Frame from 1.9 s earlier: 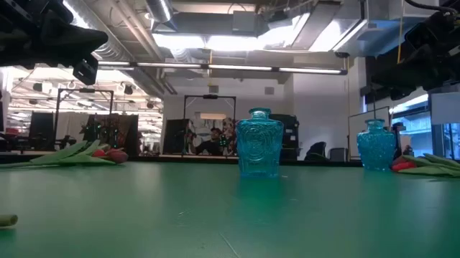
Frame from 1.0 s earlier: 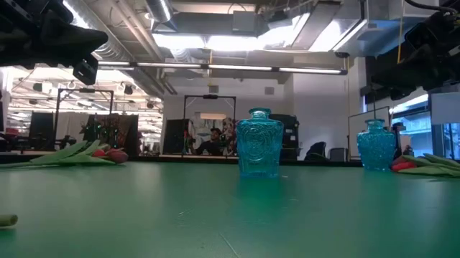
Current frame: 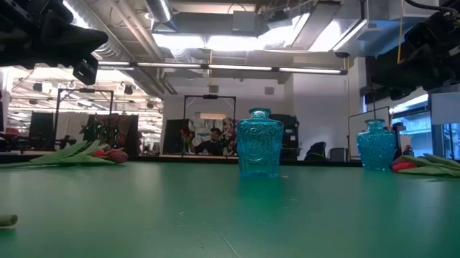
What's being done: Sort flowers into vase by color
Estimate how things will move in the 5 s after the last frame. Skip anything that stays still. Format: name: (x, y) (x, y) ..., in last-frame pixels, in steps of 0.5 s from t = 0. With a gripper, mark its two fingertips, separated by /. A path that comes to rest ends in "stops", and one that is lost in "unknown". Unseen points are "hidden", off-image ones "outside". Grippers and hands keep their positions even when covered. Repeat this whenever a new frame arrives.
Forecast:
robot's left gripper: (104, 36)/(104, 36) (104, 36)/(104, 36) outside outside (122, 51)/(122, 51) (112, 68)/(112, 68) (118, 71)/(118, 71) (117, 77)/(117, 77) (113, 93)/(113, 93) (98, 136)/(98, 136) (87, 132)/(95, 130)

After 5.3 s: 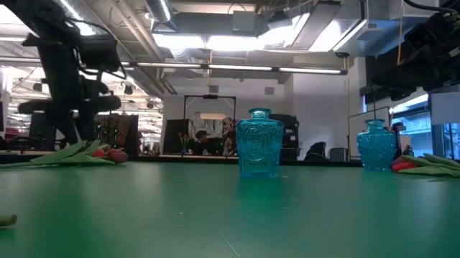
dark purple tulip: (63, 157) (63, 157) (63, 157) (65, 155) (108, 110) (179, 46) (204, 36) (204, 32) stops
robot's left gripper: (79, 144)/(88, 143) (77, 150)/(89, 150) (76, 158)/(85, 159) (81, 160)/(84, 160) (116, 108)/(116, 108) (201, 18)/(201, 18) outside outside outside outside outside
robot's right gripper: (374, 80)/(372, 82) (374, 80)/(372, 82) (374, 80)/(372, 82) (374, 80)/(372, 82) (374, 80)/(372, 82) (364, 26)/(363, 28) (335, 32)/(335, 34) (284, 21)/(282, 36) (247, 1)/(245, 23) outside/(226, 7) outside

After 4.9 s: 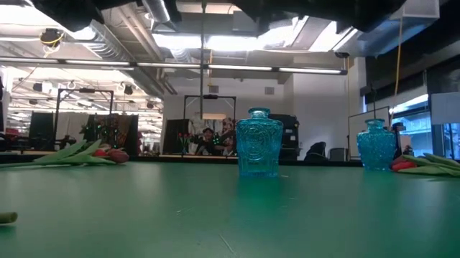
dark purple tulip: (203, 30) (205, 32) (218, 27) (252, 18) (255, 37) (258, 56) (261, 75) (267, 80) (272, 84) stops
robot's left gripper: outside outside outside outside outside (181, 15)/(181, 0) (176, 26)/(178, 13) (175, 27)/(176, 15) (172, 25)/(172, 12) (171, 27)/(171, 14) (166, 28)/(165, 14)
robot's right gripper: outside outside outside outside outside (243, 24)/(246, 35) (258, 29)/(266, 49) (276, 16)/(280, 40) (362, 73)/(372, 82) (398, 139)/(416, 133) (416, 152)/(427, 148)

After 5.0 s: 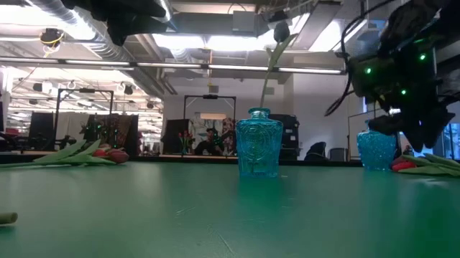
dark purple tulip: (436, 164) (433, 164) (431, 165) (430, 166) (430, 166) (409, 123) (394, 61) (352, 50) (296, 39) (247, 26) (251, 38)
red tulip: (430, 170) (421, 170) (412, 170) (407, 171) stops
dusky pink tulip: (428, 165) (418, 165) (408, 166) (405, 166) stops
robot's left gripper: (166, 28)/(165, 14) (159, 23)/(155, 9) (154, 21)/(150, 4) (155, 22)/(152, 5) (157, 22)/(154, 5) (161, 24)/(158, 7) (172, 40)/(175, 27) outside outside outside outside
robot's right gripper: (416, 152)/(427, 148) (405, 170)/(425, 162) (393, 162)/(412, 156) (410, 165)/(431, 157) (418, 178)/(423, 177) (386, 122)/(387, 122) (342, 35)/(342, 35) outside outside outside outside

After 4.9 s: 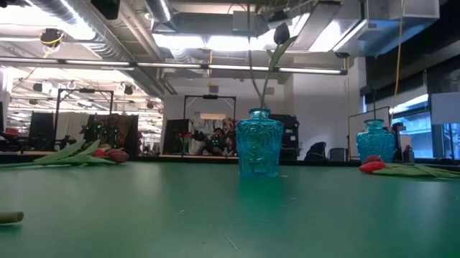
dark purple tulip: (251, 36) (252, 47) (251, 65) (247, 76) (237, 84) stops
dark purple tulip: hidden hidden hidden hidden hidden hidden hidden hidden hidden (95, 142) (113, 116)
dusky pink tulip: (73, 154) (73, 154) (73, 154) (73, 154) (73, 154) (73, 154) (73, 154) (73, 154) (73, 154) (93, 140) (112, 102)
robot's left gripper: outside outside (146, 15)/(146, 0) (124, 77)/(133, 72) (106, 102)/(122, 98) (83, 133)/(100, 135) (77, 140)/(92, 144) (74, 151)/(85, 154) (73, 161)/(80, 163) (87, 150)/(88, 150) (94, 110)/(94, 110)
robot's right gripper: outside outside (240, 13)/(244, 17) (233, 9)/(243, 22) outside outside outside outside outside outside outside

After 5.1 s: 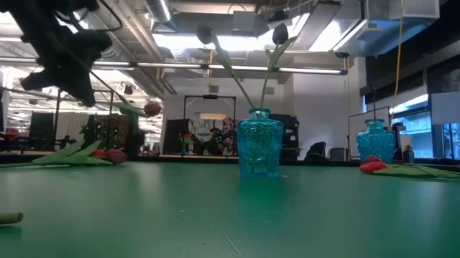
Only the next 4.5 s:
dark purple tulip: (118, 109) (131, 111) (82, 143) (74, 152) (104, 149) (111, 156) (109, 158) (111, 155) (114, 150) (117, 145)
dusky pink tulip: (115, 93) (120, 89) (61, 144) (21, 156) (56, 156) (71, 161) (76, 163) (77, 162) stops
robot's left gripper: (92, 104)/(92, 104) (87, 77)/(87, 77) outside outside outside (3, 123)/(5, 123) (102, 126)/(113, 123) (114, 161)/(129, 160) (133, 164)/(147, 164) (142, 164)/(144, 164)

